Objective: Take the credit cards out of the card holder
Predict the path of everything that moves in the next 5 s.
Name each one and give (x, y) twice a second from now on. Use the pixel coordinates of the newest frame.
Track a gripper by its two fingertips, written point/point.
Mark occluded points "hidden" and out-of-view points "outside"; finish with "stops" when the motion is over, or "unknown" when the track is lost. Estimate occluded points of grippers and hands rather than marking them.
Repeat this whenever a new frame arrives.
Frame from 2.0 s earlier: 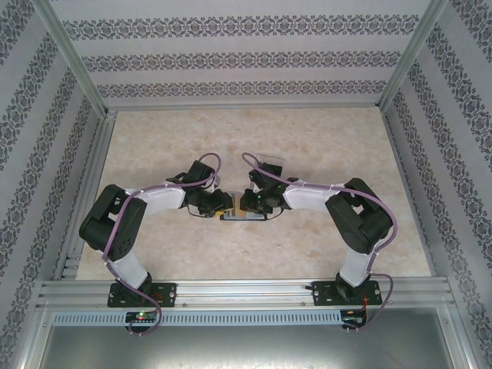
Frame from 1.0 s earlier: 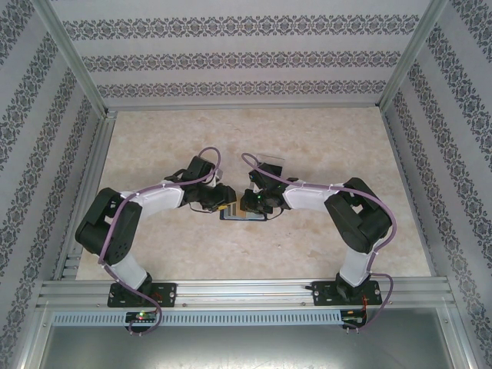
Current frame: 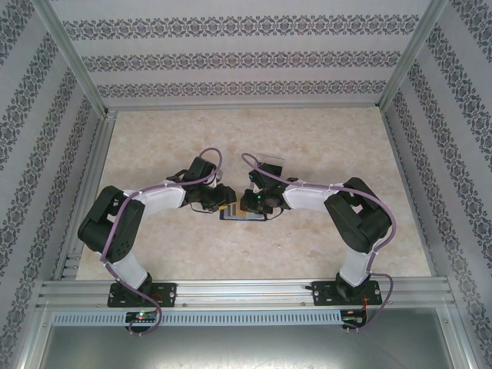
dark blue card holder: (243, 207) (245, 206) (248, 206) stops
orange credit card: (241, 205) (243, 204) (250, 204) (256, 205) (257, 206) stops
robot's left gripper: (231, 204)/(237, 200) (235, 206)/(241, 203) (251, 199)/(257, 196) (258, 201)/(264, 199) (245, 204)/(249, 202) (244, 206)/(248, 204) (243, 208)/(248, 206) (245, 207)/(249, 205) (249, 206)/(253, 204) stops
robot's right gripper: (242, 207)/(246, 208) (242, 205)/(248, 207) (259, 198)/(266, 200) (268, 200)/(273, 202) (260, 203)/(261, 204) (261, 206)/(263, 206) (264, 207)/(267, 207) stops

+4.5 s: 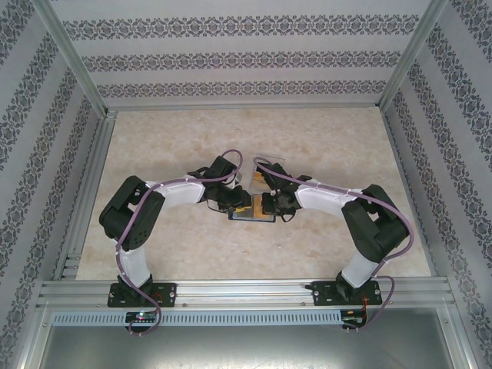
dark blue card holder: (252, 208) (251, 206) (250, 204) (246, 206) (243, 208) (242, 208) (242, 208) (242, 208) (240, 208) (236, 207) (235, 207)
orange credit card: (261, 207) (260, 205) (259, 204) (254, 206) (251, 208) (250, 208) (250, 208) (251, 208) (248, 208) (244, 206) (244, 206)
robot's left gripper: (248, 208)/(253, 206) (251, 208)/(256, 206) (251, 209)/(256, 208) (248, 209)/(253, 207) (238, 213)/(243, 211) (236, 199)/(241, 196) (235, 206)/(239, 204) stops
robot's right gripper: (267, 210)/(269, 210) (265, 208)/(267, 208) (264, 208)/(266, 208) (260, 209)/(265, 209) (253, 212)/(259, 212) (244, 214)/(250, 214) (254, 211)/(259, 212) (259, 212)/(263, 213) (258, 212)/(259, 212) (254, 211)/(255, 211) (253, 210)/(254, 211)

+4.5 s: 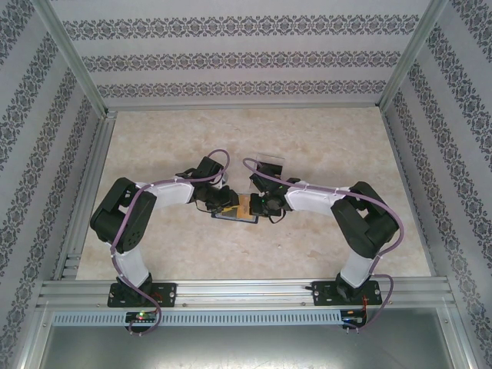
orange credit card: (244, 206) (244, 206) (243, 206) (242, 206) (240, 206) (239, 205) (237, 204) (228, 204) stops
robot's left gripper: (235, 207)/(240, 204) (237, 208)/(241, 206) (240, 209)/(244, 207) (233, 208)/(237, 206) (233, 209)/(237, 208) (234, 209)/(236, 209) (233, 207)/(233, 207) (223, 205)/(223, 205) (224, 206)/(224, 206) (223, 207)/(225, 206) (221, 209)/(224, 208)
robot's right gripper: (254, 211)/(255, 211) (253, 210)/(254, 211) (252, 210)/(253, 210) (252, 210)/(252, 210) (249, 209)/(249, 209) (248, 209)/(249, 209) (247, 209)/(249, 209) (247, 209)/(249, 209) (245, 209)/(251, 210) (244, 207)/(248, 207) (240, 202)/(246, 202)

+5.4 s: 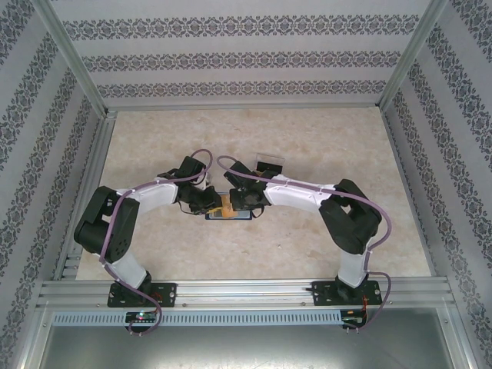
orange credit card: (229, 205) (229, 205) (228, 204) (228, 204) (228, 204) (222, 201) (219, 195) (228, 183) (231, 177) (242, 178) (254, 179)
robot's left gripper: (220, 207)/(223, 206) (221, 207)/(224, 205) (221, 208)/(225, 206) (221, 209)/(224, 207) (223, 207)/(223, 207) (216, 204)/(216, 204) (213, 198)/(213, 198) (223, 184)/(223, 184) (226, 180)/(226, 180) (222, 183)/(229, 177) (208, 183)/(224, 172)
robot's right gripper: (237, 203)/(241, 203) (236, 208)/(237, 208) (236, 208)/(236, 208) (235, 208)/(236, 208) (235, 208)/(237, 208) (235, 207)/(240, 208) (236, 186)/(243, 187) (239, 179)/(243, 182) (235, 175)/(237, 177) (238, 174)/(238, 174) (254, 169)/(254, 169)

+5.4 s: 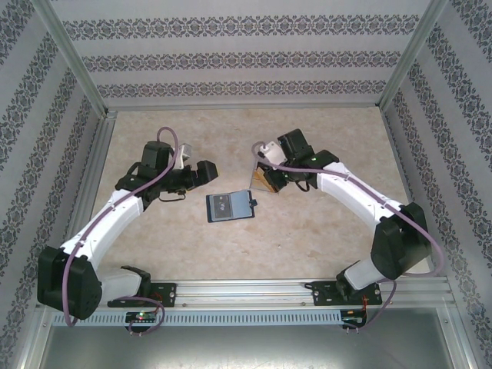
robot's left gripper: (201, 181)/(218, 172) (199, 185)/(217, 177) (198, 186)/(216, 177) (198, 187)/(216, 178) (196, 188)/(215, 180) (196, 190)/(214, 181) (195, 189)/(214, 181) (195, 190)/(213, 182) (197, 205)/(211, 196) (205, 207)/(216, 199) (214, 207)/(224, 200)
robot's right gripper: (267, 176)/(267, 176) (263, 174)/(263, 174) (264, 173)/(264, 173) (264, 175)/(264, 175) (263, 179)/(263, 178) (262, 180)/(262, 180) (265, 176)/(266, 171) (267, 169)/(271, 163) (255, 179)/(260, 177) (247, 203)/(251, 203) (244, 207)/(247, 206)

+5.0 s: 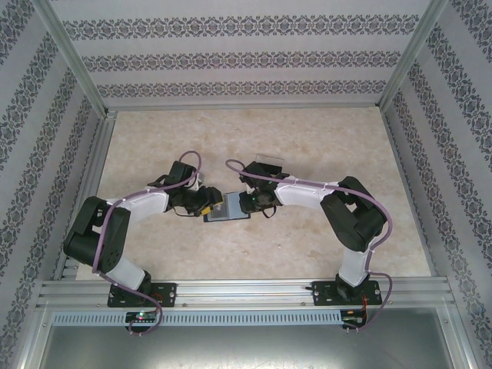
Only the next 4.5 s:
robot's left gripper: (214, 207)/(224, 200) (211, 206)/(221, 200) (211, 207)/(221, 201) (214, 206)/(231, 196) (215, 207)/(233, 196) (213, 202)/(228, 194) (217, 202)/(229, 195) (221, 202)/(229, 198) (213, 205)/(216, 204) (213, 209)/(216, 208)
robot's right gripper: (244, 206)/(247, 206) (243, 207)/(247, 206) (243, 207)/(247, 206) (243, 207)/(246, 206) (242, 207)/(247, 206) (245, 198)/(249, 198) (238, 201)/(242, 201) (232, 204)/(236, 203) (226, 203)/(230, 204) (227, 205)/(230, 205)

